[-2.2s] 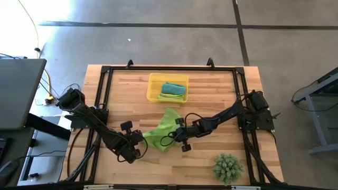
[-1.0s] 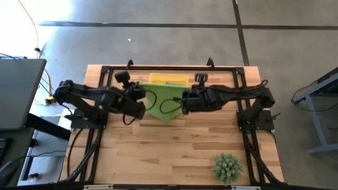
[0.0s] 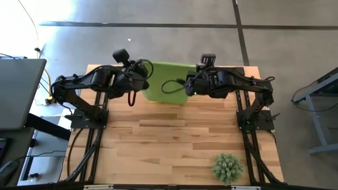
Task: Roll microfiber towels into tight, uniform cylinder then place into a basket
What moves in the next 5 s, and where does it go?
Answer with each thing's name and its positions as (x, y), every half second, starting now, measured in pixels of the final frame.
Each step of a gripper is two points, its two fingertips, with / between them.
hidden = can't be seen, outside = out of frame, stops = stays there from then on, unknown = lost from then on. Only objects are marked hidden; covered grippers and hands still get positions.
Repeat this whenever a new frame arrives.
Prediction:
green microfiber towel: (168, 82) (168, 107) (165, 130) (165, 132) (166, 132) (166, 130) (166, 129) (166, 128) stops
robot's left gripper: (141, 59)/(141, 59) (145, 109)/(145, 109) (145, 146)/(145, 146) (142, 160)/(142, 160) (145, 138)/(145, 138) (147, 128)/(147, 128) (147, 122)/(147, 122) (146, 114)/(146, 114) (143, 112)/(143, 112) (143, 111)/(143, 111) (143, 109)/(143, 112)
robot's right gripper: (197, 65)/(197, 65) (194, 114)/(194, 114) (189, 151)/(189, 151) (189, 157)/(189, 157) (186, 133)/(186, 133) (184, 125)/(184, 125) (183, 122)/(183, 122) (185, 116)/(185, 116) (185, 115)/(185, 114) (185, 113)/(185, 110) (186, 117)/(185, 114)

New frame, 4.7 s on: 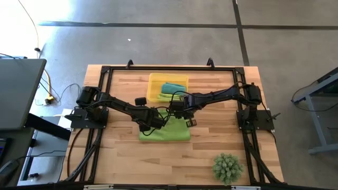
green microfiber towel: (165, 126) (165, 126) (164, 127) (164, 128) (164, 129) (166, 133) (168, 134) (170, 134) (172, 135) (174, 134) (176, 133)
robot's left gripper: (143, 111)/(143, 111) (141, 108)/(142, 111) (145, 117)/(145, 120) (146, 117)/(146, 120) (143, 126)/(144, 128) (150, 143)/(150, 146) (150, 130)/(151, 133) (153, 140)/(154, 143) (158, 150)/(157, 153) (156, 146)/(155, 149) (158, 150)/(157, 153)
robot's right gripper: (185, 115)/(185, 112) (187, 119)/(186, 116) (187, 128)/(187, 125) (185, 134)/(186, 131) (181, 140)/(182, 137) (182, 140)/(182, 138) (186, 126)/(186, 123) (180, 136)/(181, 134) (181, 150)/(182, 148) (187, 150)/(187, 147) (193, 149)/(193, 146)

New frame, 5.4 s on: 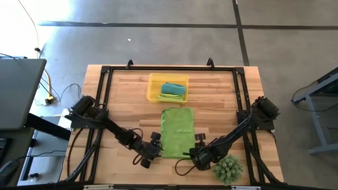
green microfiber towel: (177, 132) (177, 133) (176, 135) (176, 135) (174, 136) (170, 136) (167, 132) (167, 129) (166, 127) stops
robot's left gripper: (163, 151)/(161, 156) (164, 153)/(161, 159) (162, 154)/(160, 160) (162, 154)/(160, 159) (161, 156)/(161, 157) (159, 158)/(158, 158) (158, 154)/(158, 155) (154, 148)/(154, 148) (151, 145)/(151, 145) (153, 142)/(153, 143) (153, 142)/(153, 142)
robot's right gripper: (195, 153)/(194, 149) (195, 157)/(193, 151) (195, 159)/(192, 153) (193, 157)/(192, 154) (190, 156)/(190, 156) (189, 155)/(189, 155) (187, 151)/(187, 151) (184, 146)/(184, 146) (183, 145)/(183, 144) (184, 161)/(183, 158) (179, 153)/(178, 150)

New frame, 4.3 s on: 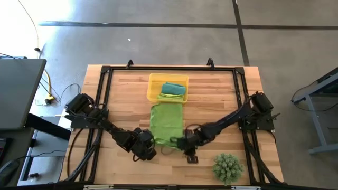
robot's right gripper: (183, 154)/(183, 151) (181, 157)/(180, 154) (177, 147)/(177, 144) (178, 144)/(178, 141) (178, 144)/(178, 141) (178, 144)/(178, 142) (178, 144)/(178, 142) (179, 144)/(179, 141) (178, 145)/(177, 141) (180, 146)/(179, 140) (181, 144)/(180, 141)

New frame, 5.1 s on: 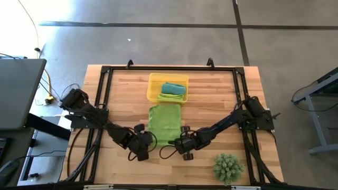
green microfiber towel: (164, 126) (165, 126) (166, 127) (166, 129) (162, 136) (159, 137) stops
robot's left gripper: (150, 142)/(151, 144) (149, 150)/(149, 153) (154, 145)/(153, 150) (153, 142)/(153, 146) (151, 160)/(151, 160) (150, 154)/(150, 155) stops
robot's right gripper: (180, 143)/(180, 141) (180, 146)/(180, 146) (180, 144)/(180, 144) (180, 144)/(180, 144) (180, 153)/(180, 153) (176, 145)/(176, 144) (179, 149)/(177, 143) (174, 150)/(172, 145) (173, 154)/(171, 149) (176, 150)/(174, 145) (178, 153)/(177, 148)

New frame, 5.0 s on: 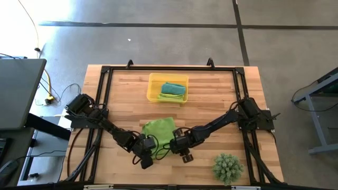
robot's left gripper: (150, 154)/(150, 155) (150, 154)/(150, 155) (149, 153)/(149, 156) (149, 159)/(148, 162) (154, 154)/(152, 160) (153, 157)/(151, 163) (150, 150)/(149, 156) (150, 150)/(150, 155) (151, 150)/(152, 155) (151, 152)/(152, 157) (151, 152)/(152, 158)

